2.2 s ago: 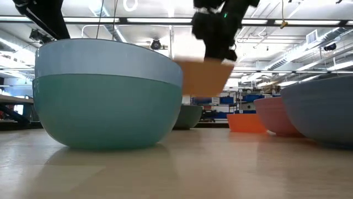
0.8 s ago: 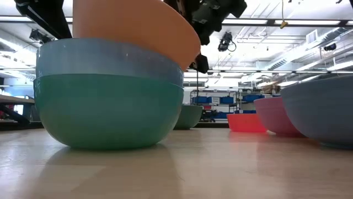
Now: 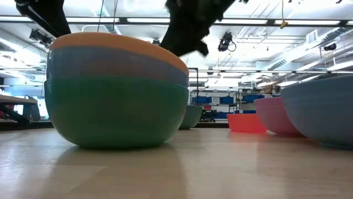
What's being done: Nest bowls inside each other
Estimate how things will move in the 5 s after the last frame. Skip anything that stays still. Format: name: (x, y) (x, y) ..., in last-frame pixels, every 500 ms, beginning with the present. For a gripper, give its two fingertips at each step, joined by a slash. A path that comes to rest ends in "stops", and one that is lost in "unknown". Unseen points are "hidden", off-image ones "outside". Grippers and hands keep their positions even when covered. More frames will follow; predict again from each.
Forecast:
dark green bowl: (183, 117) (183, 117) (183, 117) (183, 117) (183, 117) (183, 117) (183, 117) (190, 117) (190, 103) (177, 69) (165, 35)
robot's right gripper: (160, 53)/(165, 59) (179, 65)/(182, 65) (176, 87)/(182, 89) (175, 96)/(180, 98) (180, 106)/(184, 106) (182, 106)/(184, 106) (184, 107)/(186, 107) (188, 109)/(188, 109) (183, 103)/(183, 103) (169, 34)/(169, 34) outside

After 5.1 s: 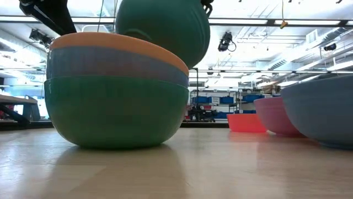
dark green bowl: (163, 29) (149, 31) (128, 58) (126, 77) stops
slate blue bowl: (343, 111) (343, 111) (343, 111) (343, 111) (343, 111) (345, 111) (349, 111) (352, 111) (352, 111) (346, 109) (293, 76)
robot's right gripper: outside outside outside (233, 40)/(232, 45) (326, 19)/(312, 42) outside outside outside outside outside (352, 80)/(352, 80)

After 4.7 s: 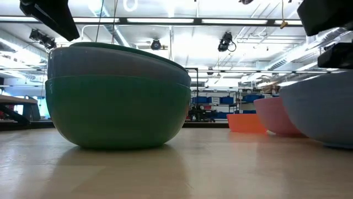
slate blue bowl: (343, 108) (260, 55) (191, 25) (158, 9) (160, 24) (148, 31) (130, 48) (129, 56) (128, 59) stops
robot's left gripper: (74, 41)/(79, 40) (74, 41)/(80, 39) (74, 41)/(80, 39) (77, 39)/(84, 37) (77, 39)/(84, 37) (77, 39)/(84, 37) (77, 39)/(83, 39) (78, 40)/(85, 40) (84, 42)/(90, 47) (93, 58)/(96, 64) (107, 78)/(108, 76)
robot's right gripper: outside (280, 37)/(280, 37) (202, 19)/(202, 19) outside outside outside/(160, 3) outside/(162, 4) (161, 24)/(158, 36) outside outside outside

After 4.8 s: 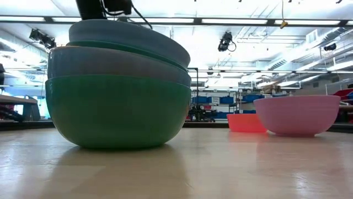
cream bowl: hidden hidden hidden hidden hidden hidden hidden hidden hidden (120, 33) (124, 22)
robot's left gripper: (107, 71)/(110, 73) (98, 87)/(97, 83) (97, 100)/(92, 98) (104, 99)/(99, 99) (105, 102)/(100, 102) (104, 105)/(99, 105) (107, 111)/(105, 111) (107, 112)/(107, 112) (113, 101)/(113, 101) (119, 50)/(119, 50) outside
robot's right gripper: outside outside outside outside outside outside outside outside outside outside (235, 4)/(237, 7)

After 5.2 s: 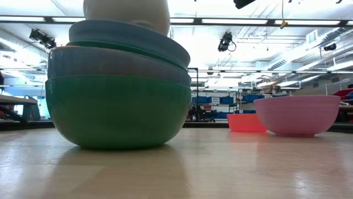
cream bowl: (127, 15) (123, 25) (133, 36) (133, 36) (133, 36) (133, 43) stops
robot's left gripper: outside outside outside outside (103, 3)/outside (89, 16)/outside (109, 17)/(99, 0) (96, 27)/(89, 19) (98, 27)/(91, 20) stops
robot's right gripper: (235, 4)/(237, 7) (235, 3)/(237, 7) (238, 1)/(239, 5) (258, 21)/(259, 23) (258, 19)/(260, 22) (258, 19)/(259, 22) (285, 62)/(286, 62) (282, 80)/(285, 83) (283, 80)/(291, 86) (298, 100)/(301, 102) (305, 116)/(306, 116)

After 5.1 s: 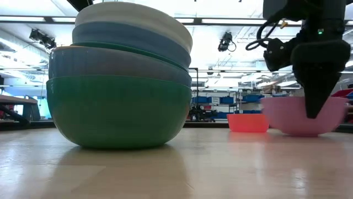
pink bowl: (304, 116) (296, 101) (206, 0) (191, 15) (177, 20) (164, 21) (152, 27) (140, 32) (136, 34) stops
robot's left gripper: (98, 28)/(92, 20) (87, 35)/(81, 32) (82, 36)/(78, 36) (79, 36)/(77, 37) (80, 35)/(79, 37) stops
robot's right gripper: (309, 118)/(310, 118) (285, 94)/(285, 94) outside outside outside outside outside/(188, 8) (233, 58)/(235, 59) (236, 89)/(240, 90) (233, 109)/(238, 107) (237, 124)/(241, 121)

